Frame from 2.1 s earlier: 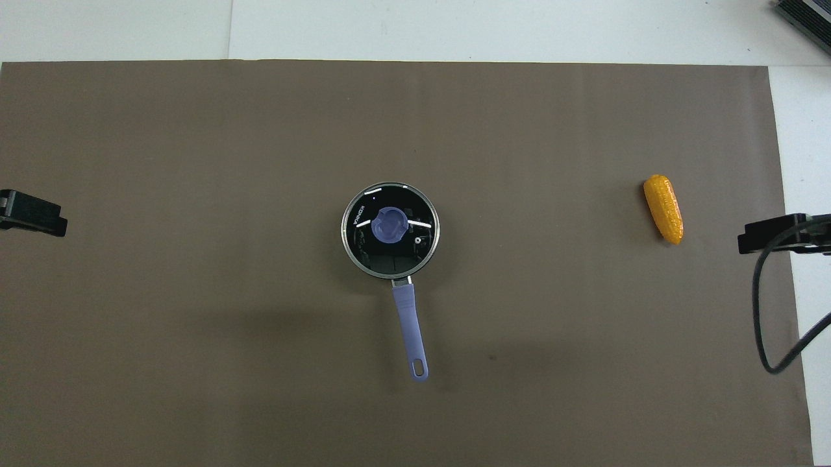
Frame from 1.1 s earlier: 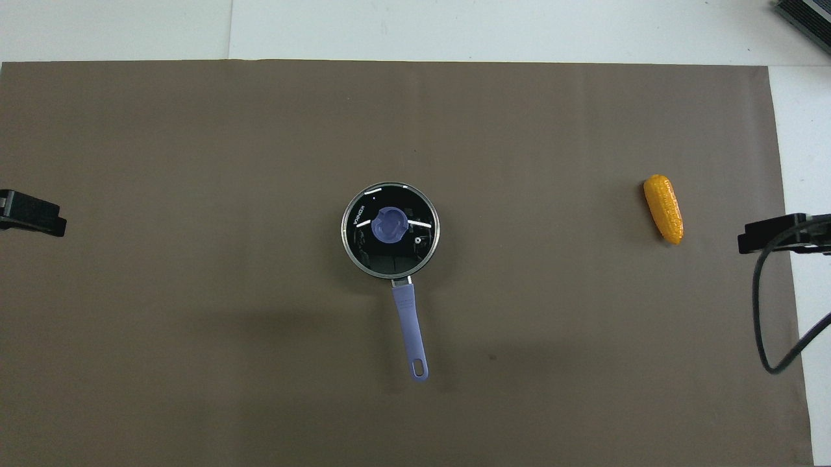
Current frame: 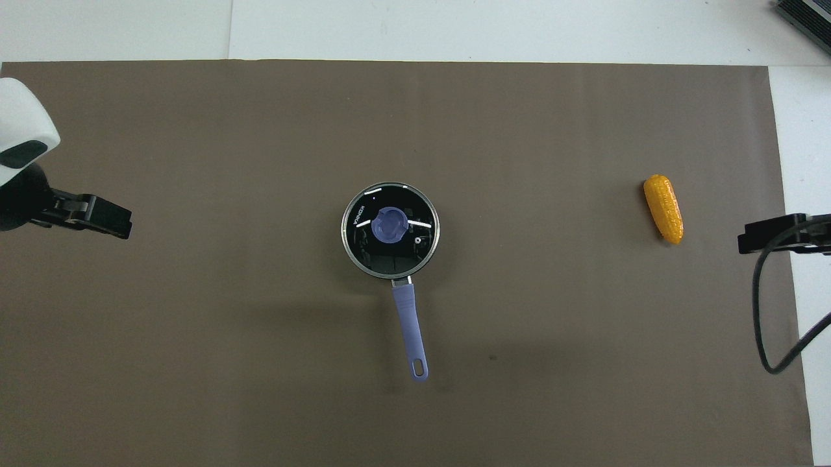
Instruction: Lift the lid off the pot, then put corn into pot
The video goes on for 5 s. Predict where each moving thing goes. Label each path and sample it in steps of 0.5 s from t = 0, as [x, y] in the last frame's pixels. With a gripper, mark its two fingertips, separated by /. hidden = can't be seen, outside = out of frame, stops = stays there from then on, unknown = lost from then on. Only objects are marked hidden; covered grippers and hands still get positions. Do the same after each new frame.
glass lid with blue knob: [391, 231] [391, 231] [391, 231] [391, 231] [391, 231] [390, 230] [387, 229] [378, 221] [361, 209] [255, 200] [181, 212]
robot's left gripper: [137, 228]/[64, 219] [229, 219]/[160, 213] [311, 218]/[249, 218] [380, 217]/[327, 221] [411, 225]/[359, 226] [408, 222]/[361, 224] [403, 223]/[368, 224] [389, 210]/[353, 213] [331, 185]/[290, 191] [245, 177]/[204, 184] [174, 201]/[134, 212]
robot's right gripper: [824, 245]/[745, 244] [824, 245]/[745, 244] [824, 245]/[745, 244] [824, 245]/[745, 244] [824, 241]/[745, 242] [775, 170]/[710, 175] [694, 153]/[646, 161] [692, 181]/[650, 195] [674, 186]/[647, 196] [679, 172]/[660, 178] [659, 172]/[637, 176]

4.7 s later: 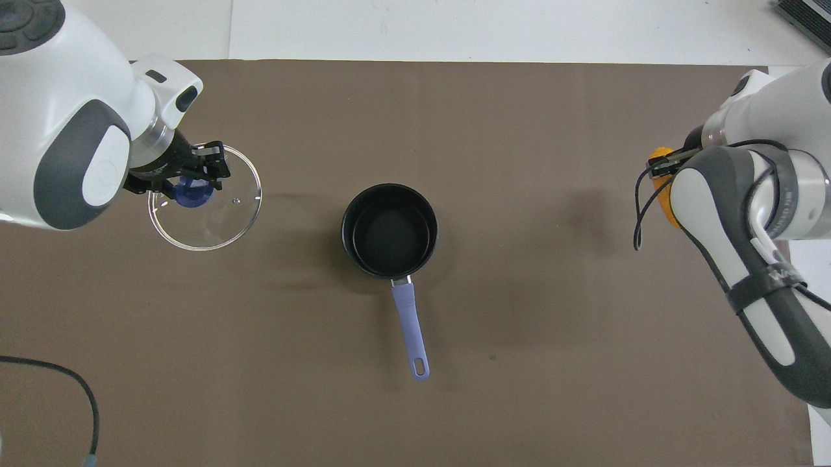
glass lid with blue knob: [205, 196] [170, 220] [145, 243] [154, 267] [157, 275] stops
yellow corn cob: [671, 188] hidden hidden hidden hidden [395, 236] stops
robot's left gripper: [219, 182]/[178, 190] [159, 214]/[119, 225] [146, 242]/[110, 254] [158, 263]/[125, 276] [153, 245]/[104, 264] [154, 216]/[100, 234] [153, 207]/[93, 217] [119, 222]/[53, 227] [86, 239]/[15, 240] [78, 252]/[4, 253] [79, 258]/[6, 256]
robot's right gripper: [674, 166]/[653, 172] [631, 175]/[608, 179] [519, 201]/[496, 202] [426, 208]/[404, 207] [407, 212]/[386, 211] [404, 214]/[384, 213] [398, 218]/[378, 218] [403, 222]/[379, 222] [420, 209]/[371, 207] [523, 167]/[467, 162] [662, 164]/[599, 163]

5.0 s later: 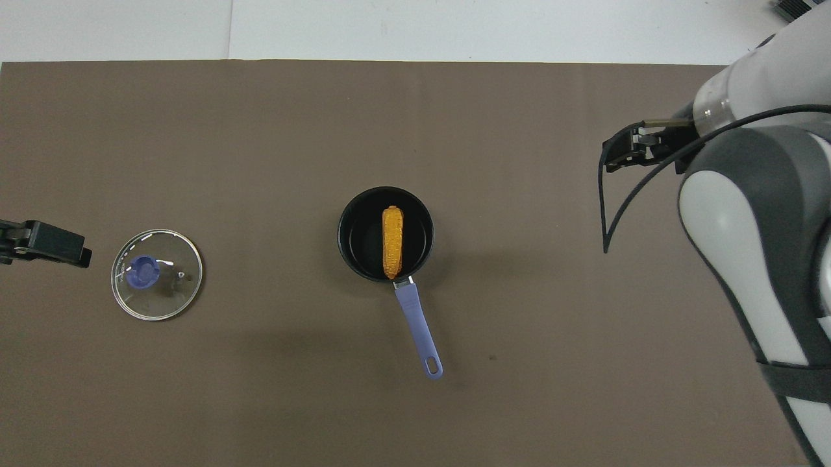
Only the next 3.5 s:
robot's right gripper: [671, 165]/[607, 164] [785, 179]/[713, 174] [803, 216]/[729, 209] [807, 220]/[732, 214] [826, 220]/[747, 220] outside/[757, 228] stops

